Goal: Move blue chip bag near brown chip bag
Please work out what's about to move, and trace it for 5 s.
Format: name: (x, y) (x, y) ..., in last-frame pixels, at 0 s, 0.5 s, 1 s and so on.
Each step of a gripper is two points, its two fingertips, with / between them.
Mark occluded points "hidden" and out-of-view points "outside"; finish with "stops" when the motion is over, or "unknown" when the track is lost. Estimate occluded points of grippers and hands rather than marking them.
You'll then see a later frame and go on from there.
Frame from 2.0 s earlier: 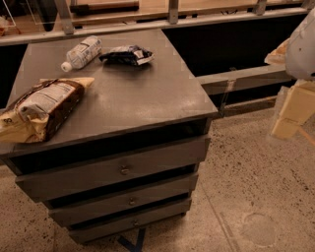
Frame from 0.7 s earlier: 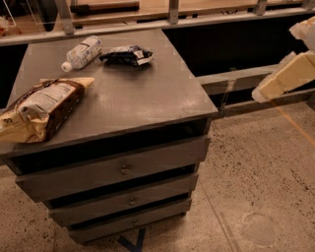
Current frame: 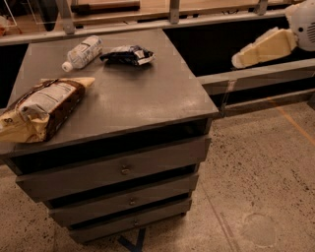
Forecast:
robot gripper: (236, 62)/(287, 11) (214, 49)/(260, 4) (201, 48)/(244, 6) (192, 53)/(235, 12) (184, 58)/(225, 18) (169, 63)/(207, 24) (156, 68)/(192, 28) (142, 71)/(177, 31) (131, 73)/(166, 33) (123, 74)/(156, 35) (117, 75)/(150, 38)

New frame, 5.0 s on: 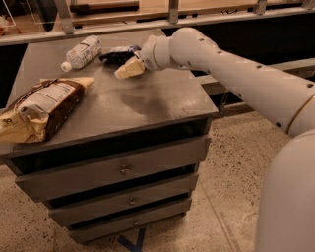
blue chip bag: (127, 55) (127, 55) (126, 55) (124, 54) (125, 50) (129, 49) (131, 52) (124, 57) (118, 61) (117, 68) (123, 82)
robot gripper: (117, 75)/(150, 38) (118, 71)/(146, 40) (122, 62)/(138, 44) (128, 52)/(135, 44) (132, 44)/(139, 38) (137, 42)/(143, 36) (139, 43)/(145, 37) (134, 48)/(140, 42) (129, 52)/(136, 45) (124, 56)/(136, 46) (120, 61)/(146, 41)

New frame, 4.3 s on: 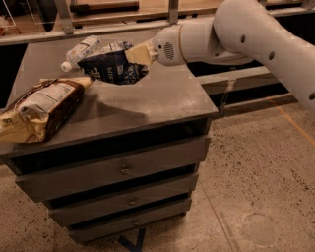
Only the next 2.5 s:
blue chip bag: (115, 64) (121, 77) (127, 91) (131, 99) stops
robot gripper: (126, 54)/(133, 47) (121, 59)/(143, 43) (117, 65)/(153, 38) (118, 67)/(164, 35) (132, 64)/(175, 32) (145, 60)/(187, 29)

